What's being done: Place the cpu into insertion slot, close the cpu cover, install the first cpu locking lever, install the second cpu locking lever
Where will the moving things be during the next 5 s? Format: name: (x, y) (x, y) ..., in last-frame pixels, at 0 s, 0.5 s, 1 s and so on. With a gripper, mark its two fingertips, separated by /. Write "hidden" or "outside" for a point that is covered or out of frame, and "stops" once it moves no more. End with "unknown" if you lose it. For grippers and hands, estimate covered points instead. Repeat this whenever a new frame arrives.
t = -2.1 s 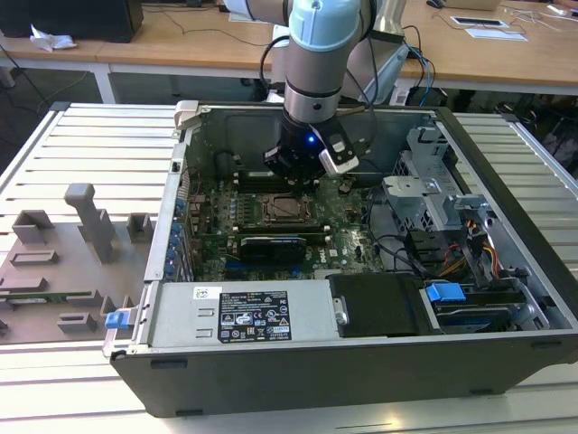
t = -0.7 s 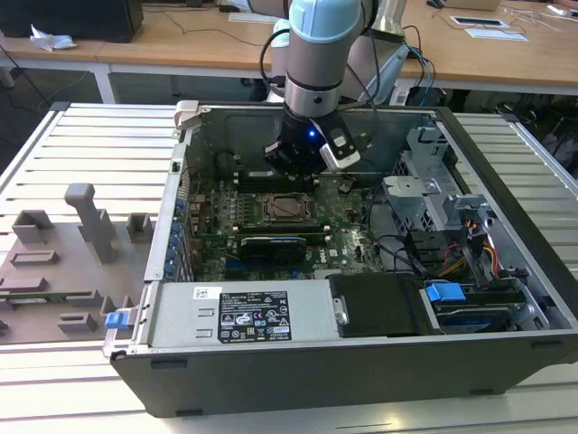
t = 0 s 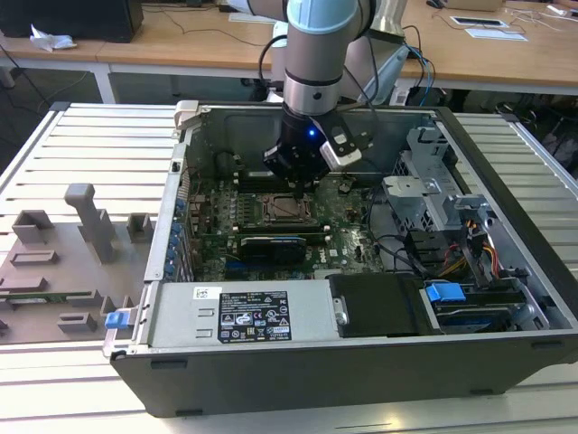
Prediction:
gripper: (298, 197)/(298, 197) (298, 203)/(298, 203) (299, 196)/(299, 196) (300, 187)/(300, 187) (301, 180)/(301, 180) (301, 180)/(301, 180) (301, 180)/(301, 180) (301, 180)/(301, 180) (302, 186)/(302, 186) (303, 193)/(303, 193) (298, 191)/(298, 191)

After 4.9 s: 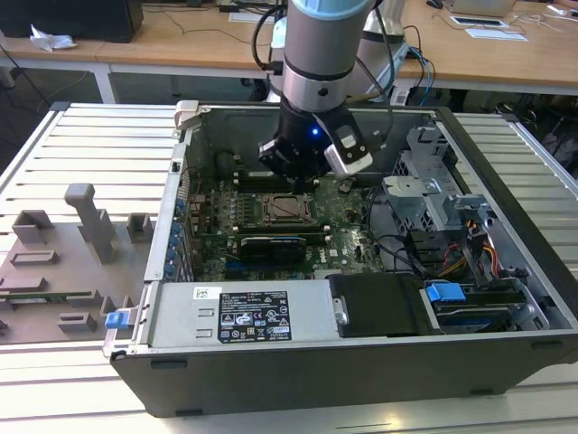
gripper: (299, 189)/(299, 189) (294, 200)/(294, 200) (291, 209)/(290, 209) (283, 212)/(282, 212) (276, 217)/(275, 217) (268, 222)/(268, 222) (260, 225)/(260, 225) (260, 225)/(259, 225) (260, 223)/(259, 223) stops

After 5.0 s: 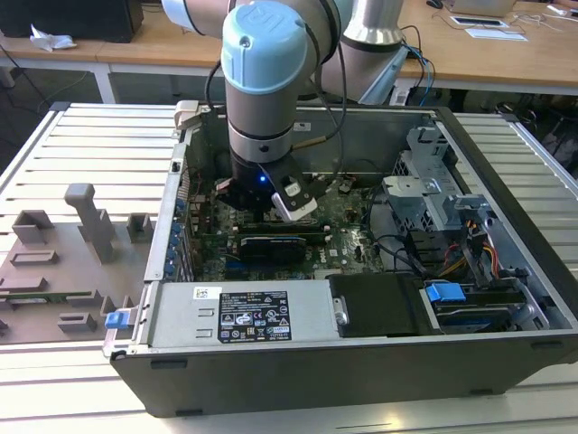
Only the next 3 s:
gripper: (260, 219)/(260, 219) (271, 214)/(270, 214) (282, 212)/(282, 212) (287, 215)/(287, 215) (287, 214)/(287, 214) (288, 207)/(287, 207) (289, 194)/(288, 194)

